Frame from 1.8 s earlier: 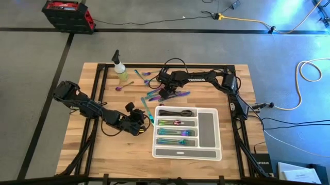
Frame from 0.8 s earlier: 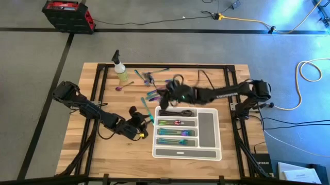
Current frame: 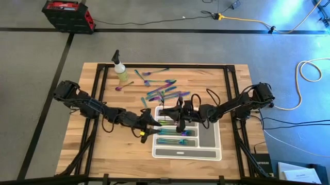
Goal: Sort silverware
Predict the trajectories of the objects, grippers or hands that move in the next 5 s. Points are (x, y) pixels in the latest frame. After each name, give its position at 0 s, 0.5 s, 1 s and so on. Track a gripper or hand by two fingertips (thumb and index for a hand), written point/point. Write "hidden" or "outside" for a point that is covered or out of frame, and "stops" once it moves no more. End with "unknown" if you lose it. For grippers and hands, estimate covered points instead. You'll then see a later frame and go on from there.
large dark spoon: (162, 105) (162, 108) (162, 108) (162, 107) (162, 107) (162, 107) (163, 110) (164, 113) (172, 112) stops
robot's left gripper: (162, 126)/(162, 131) (164, 114)/(165, 123) (166, 110)/(167, 119) (167, 109)/(167, 116) (167, 110)/(167, 115) (167, 112)/(167, 113) (167, 112)/(167, 113) (165, 115)/(165, 116) (168, 112)/(168, 113) (168, 111)/(168, 112) (167, 109)/(167, 110)
robot's right gripper: (163, 110)/(163, 110) (163, 113)/(163, 113) (162, 112)/(162, 112) (162, 113)/(162, 112) (162, 113)/(162, 112) (162, 112)/(162, 112) (163, 113)/(163, 108) (177, 100)/(180, 95) (184, 102)/(188, 97) (187, 106)/(191, 101) (190, 105)/(194, 101)

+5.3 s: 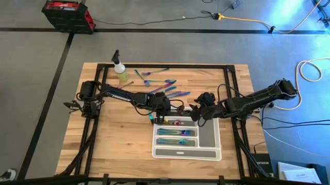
robot's left gripper: (167, 109)/(167, 110) (168, 108)/(168, 110) (174, 107)/(174, 111) (168, 86)/(169, 89) (165, 83)/(166, 84) (174, 81)/(174, 82) (160, 74)/(161, 76) (162, 79)/(163, 81) (158, 81)/(159, 84) (160, 81)/(160, 83) (159, 84)/(159, 84)
robot's right gripper: (189, 105)/(194, 101) (189, 105)/(193, 102) (189, 105)/(193, 102) (185, 95)/(189, 89) (182, 103)/(183, 99) (175, 105)/(175, 101) (173, 92)/(175, 89) (177, 86)/(179, 82) (179, 84)/(181, 80) stops

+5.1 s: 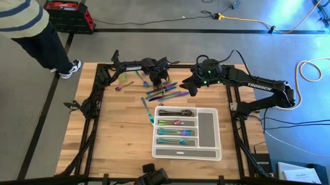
large iridescent fork: (158, 83) (158, 78) (164, 89) (170, 109) (174, 126) (174, 131) stops
small iridescent fork: (142, 79) (140, 78) (137, 84) stops
robot's left gripper: (158, 84)/(158, 84) (161, 76)/(161, 76) (166, 88)/(166, 88) (177, 116)/(177, 116) (178, 128)/(178, 128) (176, 132)/(176, 132) (177, 131)/(177, 133) (178, 105)/(180, 108) (152, 83)/(153, 86) (139, 77)/(138, 79) (137, 80)/(135, 83)
robot's right gripper: (180, 86)/(182, 82) (183, 80)/(184, 76) (197, 63)/(200, 58) (196, 75)/(197, 70) (197, 79)/(198, 73) (198, 80)/(199, 74) (198, 82)/(199, 76) (201, 82)/(203, 77) (201, 84)/(204, 80) (196, 85)/(199, 82) (195, 86)/(199, 83)

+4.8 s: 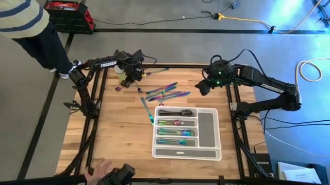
small iridescent fork: (137, 84) (137, 84) (138, 83) (138, 82) (138, 79) (138, 79) (139, 80) (141, 82) (147, 89) (158, 96) (168, 114)
human hand: (109, 177)/(113, 170) (113, 180)/(119, 172) (116, 178)/(120, 170) (118, 176)/(122, 169) (118, 174)/(122, 166) (117, 174)/(122, 165) (119, 178)/(122, 171) (121, 183)/(122, 177) outside outside outside
robot's left gripper: (135, 80)/(134, 82) (137, 84)/(135, 86) (138, 82)/(137, 84) (138, 79)/(137, 81) (140, 75)/(139, 78) (138, 77)/(137, 79) (138, 78)/(137, 80) (138, 85)/(138, 85) (145, 90)/(145, 90) (158, 94)/(158, 94) (175, 120)/(175, 120)
robot's right gripper: (195, 86)/(199, 83) (195, 86)/(199, 83) (195, 86)/(199, 83) (195, 86)/(199, 83) (196, 85)/(199, 82) (196, 85)/(199, 82) (196, 85)/(199, 82) (196, 85)/(199, 82) (198, 90)/(201, 86) (205, 96)/(208, 91) (207, 103)/(209, 98)

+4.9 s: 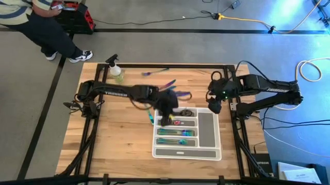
small iridescent fork: (168, 112) (171, 124) (175, 135) (177, 139) (176, 139) (174, 140) stops
robot's left gripper: (175, 115)/(175, 115) (175, 132)/(175, 132) (173, 142)/(173, 142) (175, 142)/(175, 142) (174, 138)/(174, 138) (171, 140)/(171, 140) (171, 139)/(171, 141) (180, 109)/(181, 112) (170, 83)/(170, 87) (164, 96)/(162, 98) (167, 98)/(164, 101)

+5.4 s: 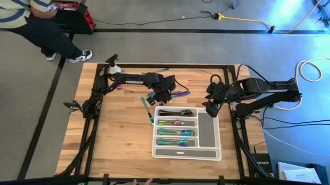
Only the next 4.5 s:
small iridescent spoon: (163, 98) (163, 98) hidden hidden hidden (167, 100) (170, 117) (171, 122) stops
robot's left gripper: (165, 98)/(162, 100) (164, 100)/(162, 102) (163, 99)/(162, 100) (163, 100)/(163, 100) (164, 100)/(164, 100) (171, 97)/(171, 97) (176, 113)/(176, 113) (174, 120)/(174, 120) (173, 123)/(173, 123) (174, 123)/(174, 123)
robot's right gripper: (202, 104)/(205, 99) (203, 105)/(205, 100) (203, 105)/(205, 100) (203, 105)/(205, 100) (203, 105)/(205, 100) (202, 100)/(205, 95) (204, 95)/(206, 89) stops

